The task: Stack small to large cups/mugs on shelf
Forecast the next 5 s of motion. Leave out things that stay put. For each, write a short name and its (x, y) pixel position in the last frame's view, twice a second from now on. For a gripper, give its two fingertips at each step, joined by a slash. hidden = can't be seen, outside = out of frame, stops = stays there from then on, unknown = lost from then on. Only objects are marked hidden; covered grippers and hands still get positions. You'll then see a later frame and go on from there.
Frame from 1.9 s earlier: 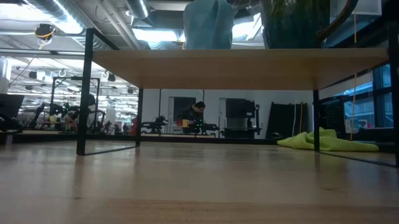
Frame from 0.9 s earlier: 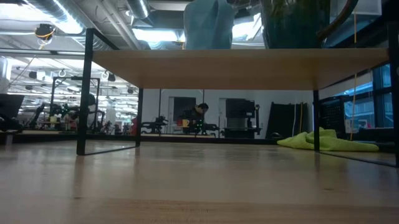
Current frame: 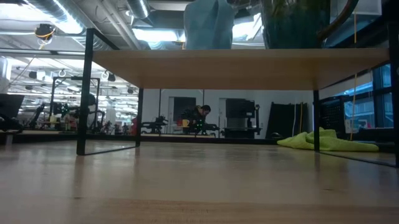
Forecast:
grey ribbed mug: hidden hidden hidden hidden hidden hidden hidden hidden (223, 18) (202, 32) (188, 44)
robot's right gripper: outside outside outside outside outside outside outside outside (305, 12)/(309, 16) (269, 29)/(276, 35) (258, 39)/(268, 46)

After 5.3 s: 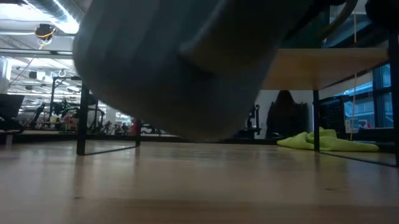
grey ribbed mug: (187, 50) (204, 80) (175, 100) (153, 100) (132, 100) stops
robot's left gripper: outside outside outside outside outside outside outside outside (147, 26)/(144, 25) (170, 32)/(168, 31) (184, 54)/(183, 53)
robot's right gripper: (261, 49)/(271, 57) (254, 51)/(273, 65) (238, 53)/(257, 67) outside outside outside outside outside outside outside outside

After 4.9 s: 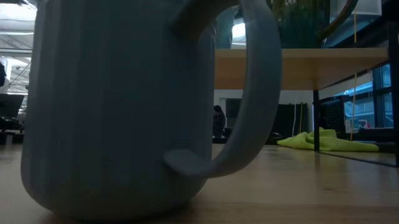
grey ribbed mug: (132, 100) (132, 100) (132, 100) (132, 100) (132, 100) (132, 100) (132, 100) (132, 100) (137, 98) (131, 77) (122, 32)
light blue mug: (208, 24) (211, 24) (216, 24) stops
robot's left gripper: (183, 48)/(182, 48) (191, 59)/(190, 59) (194, 56)/(193, 56) (146, 34)/(144, 32) outside outside outside outside (78, 54)/(10, 47) (68, 67)/(63, 67) outside

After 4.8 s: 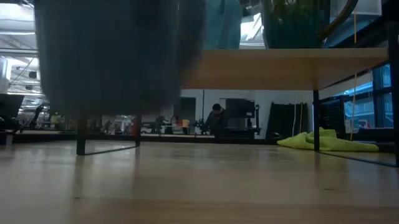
grey ribbed mug: (117, 49) (129, 6) (143, 21) (139, 22) (135, 23) (138, 23) (141, 23) stops
robot's left gripper: (44, 18)/(42, 17) outside outside outside (110, 11)/(110, 11) (121, 13)/(119, 13) (118, 13)/(114, 11) (123, 7)/(118, 6) outside outside (106, 7)/(103, 5)

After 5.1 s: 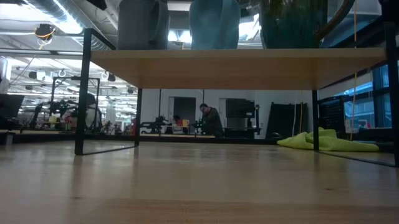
robot's left gripper: (105, 9)/(102, 8) (104, 12)/(102, 11) (101, 11)/(98, 9) (94, 7)/(90, 5) (88, 6)/(84, 3) (96, 23)/(92, 21) (110, 34)/(108, 33) (119, 31)/(117, 30) (126, 29)/(124, 28) stops

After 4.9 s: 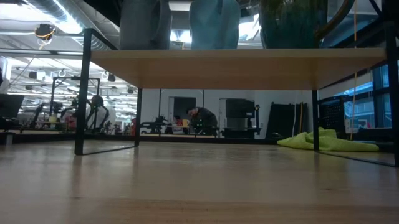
robot's right gripper: outside outside (170, 0)/(170, 0) (174, 8)/(174, 8) (165, 17)/(165, 17) (160, 16)/(160, 16) (157, 17)/(158, 17) (158, 18)/(158, 19) (156, 17)/(156, 17) stops

